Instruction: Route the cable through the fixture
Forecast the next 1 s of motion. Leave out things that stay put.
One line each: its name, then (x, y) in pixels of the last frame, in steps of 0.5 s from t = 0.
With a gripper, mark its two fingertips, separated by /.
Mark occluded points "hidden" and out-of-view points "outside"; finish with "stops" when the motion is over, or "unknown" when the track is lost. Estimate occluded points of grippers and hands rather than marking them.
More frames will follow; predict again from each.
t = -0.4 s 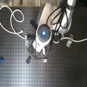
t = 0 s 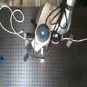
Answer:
robot's right gripper: (43, 39)/(44, 38) (45, 38)/(46, 37) (46, 36)/(46, 35)

